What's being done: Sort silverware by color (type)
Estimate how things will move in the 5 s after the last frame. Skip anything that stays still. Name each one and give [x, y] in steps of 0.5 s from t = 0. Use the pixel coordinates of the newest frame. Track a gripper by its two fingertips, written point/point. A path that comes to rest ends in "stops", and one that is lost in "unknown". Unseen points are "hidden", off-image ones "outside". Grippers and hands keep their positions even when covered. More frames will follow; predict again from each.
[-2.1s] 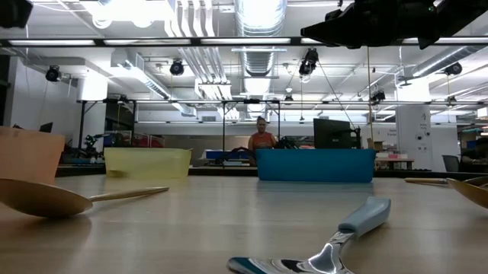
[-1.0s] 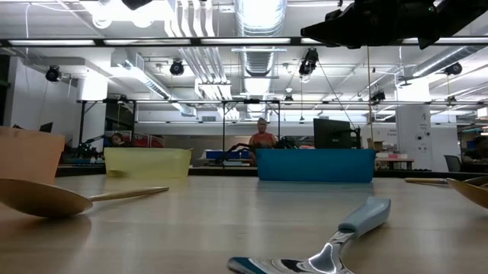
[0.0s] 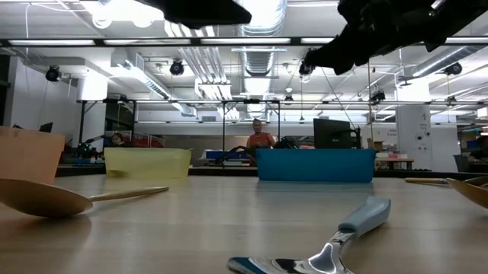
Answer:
robot's left gripper: [247, 18]/[246, 16] [237, 23]/[235, 22] [214, 15]/[212, 14] [202, 26]/[201, 24] [203, 41]/[202, 40] [194, 49]/[194, 49] [191, 55]/[191, 54] [191, 56]/[191, 55] [192, 52]/[192, 52] stops
robot's right gripper: [306, 60]/[305, 62] [308, 74]/[308, 76] [310, 78]/[310, 81] [309, 81]/[309, 84] [309, 84]/[310, 87] [307, 80]/[308, 83] [303, 55]/[304, 60] [327, 78]/[330, 83] [408, 124]/[412, 125] [427, 152]/[432, 151] [420, 170]/[424, 168]

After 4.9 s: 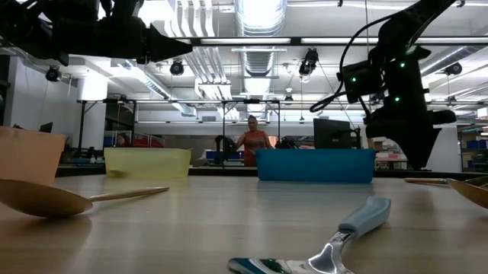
silver fork with tan handle: [448, 181] [448, 181] [448, 181] [446, 181] [436, 173] [421, 151] [384, 119] [338, 102] [313, 119] [319, 135] [312, 139]
robot's right gripper: [419, 169]/[423, 168] [426, 170]/[433, 168] [424, 183]/[437, 180] [435, 192]/[442, 191] [433, 185]/[436, 184] [412, 153]/[415, 152] [372, 107]/[374, 108] [329, 96]/[331, 96] [306, 117]/[306, 116] [310, 139]/[309, 139] [303, 139]/[303, 139]

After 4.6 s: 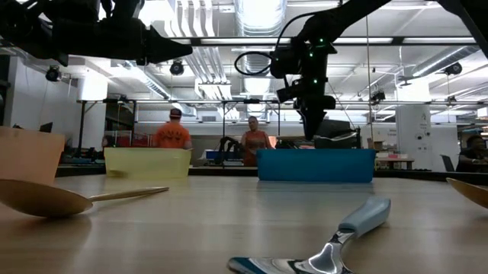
silver fork with tan handle: [321, 138] [310, 140] [299, 142] hidden hidden hidden hidden hidden hidden hidden hidden
robot's left gripper: [192, 52]/[192, 51] [192, 49]/[192, 49] [189, 30]/[190, 29] [188, 36]/[189, 35] [188, 37]/[190, 36] [188, 37]/[190, 36] [189, 40]/[190, 39] stops
robot's right gripper: [309, 139]/[309, 139] [300, 140]/[300, 140] [291, 140]/[291, 140] [295, 156]/[295, 156] [299, 170]/[299, 170] [301, 171]/[300, 171] [302, 171]/[302, 171] [300, 171]/[300, 171] [294, 162]/[294, 162] [296, 170]/[296, 170] [299, 173]/[299, 173]

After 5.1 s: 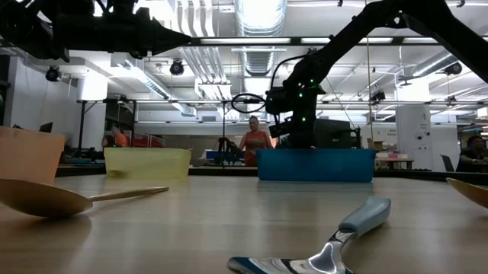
robot's left gripper: [189, 41]/[190, 40] [189, 43]/[190, 42] [189, 65]/[190, 62] [189, 57]/[190, 53] [189, 44]/[190, 39] [188, 36]/[188, 31] [185, 27]/[185, 21] [182, 20]/[181, 14] [174, 13]/[173, 6] [171, 9]/[169, 2] [169, 6]/outside
robot's right gripper: [299, 173]/[299, 172] [297, 164]/[298, 163] [291, 126]/[292, 127] [297, 106]/[297, 108] [288, 83]/[286, 85] [301, 73]/[299, 78] [414, 63]/[407, 73] outside outside outside outside

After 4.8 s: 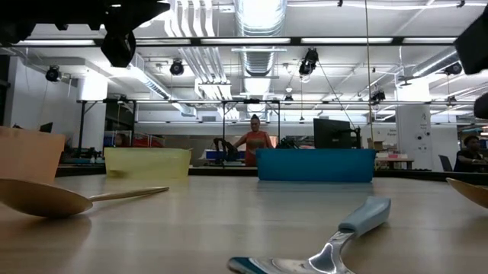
gold spoon: [477, 194] [477, 194] [477, 194] [475, 188] [465, 160] [454, 131] [393, 102] [332, 73] [292, 54] [268, 47] [259, 61]
robot's left gripper: [169, 6]/outside [167, 4]/outside [175, 6]/outside [180, 11]/[178, 4] [181, 11]/[180, 4] [181, 13]/[179, 6] [183, 13]/[181, 5] outside outside outside [180, 20]/[182, 12]
robot's right gripper: outside outside outside outside outside outside [428, 92]/[427, 92] [332, 72]/[332, 72] [258, 36]/[258, 36] [259, 38]/[259, 38] [253, 61]/[253, 61]

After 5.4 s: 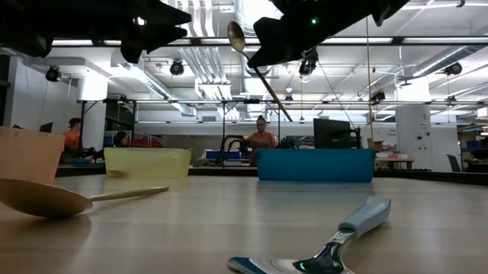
gold spoon: [254, 67] [247, 68] [240, 68] [239, 68] [235, 68] [219, 61] [206, 34] [218, 6] [234, 7] [238, 7] [240, 7]
robot's left gripper: [186, 32]/[190, 20] [206, 43]/[210, 30] [226, 47]/[235, 36] [227, 45]/[228, 44] [227, 43]/[227, 43] [204, 52]/[205, 51] [180, 12]/[180, 11] outside outside outside outside
robot's right gripper: [249, 66]/[250, 66] [237, 49]/[238, 49] [234, 63]/[234, 63] [235, 64]/[235, 64] [232, 65]/[237, 66] [248, 34]/[255, 38] [281, 15]/[282, 22] [277, 10]/[276, 21] [262, 9]/[263, 18] [265, 21]/[267, 30] [263, 22]/[264, 30]

